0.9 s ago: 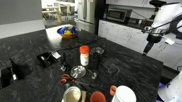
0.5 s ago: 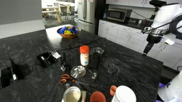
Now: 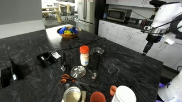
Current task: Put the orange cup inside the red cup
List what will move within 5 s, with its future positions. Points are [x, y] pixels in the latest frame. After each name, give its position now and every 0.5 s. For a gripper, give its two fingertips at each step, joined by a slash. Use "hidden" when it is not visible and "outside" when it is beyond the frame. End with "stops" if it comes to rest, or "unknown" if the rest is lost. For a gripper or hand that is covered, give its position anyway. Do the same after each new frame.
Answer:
small orange cup: [113, 90] [113, 90] [113, 90] [113, 90] [113, 90] [113, 90] [113, 90] [113, 90] [113, 90] [113, 90] [110, 85]
gripper: [146, 51]/[143, 56] [135, 50]/[134, 58] [128, 51]/[126, 59] [126, 53]/[125, 62] [113, 64]/[115, 75] [109, 67]/[113, 78] [111, 77]/[119, 90] [112, 83]/[124, 95] [110, 85]/[122, 97] [108, 86]/[117, 96] [108, 87]/[112, 91]

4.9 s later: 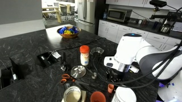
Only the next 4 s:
small orange cup: [111, 88] [108, 77] [104, 68] [94, 77] [95, 86] [99, 94] [98, 99] [98, 101] [98, 101]
gripper: [108, 87]/[113, 92] [107, 80]/[111, 85] [101, 64]/[105, 70] [90, 71]/[94, 77] [89, 91]/[94, 98] [96, 94]/[101, 100] [95, 91]/outside stops

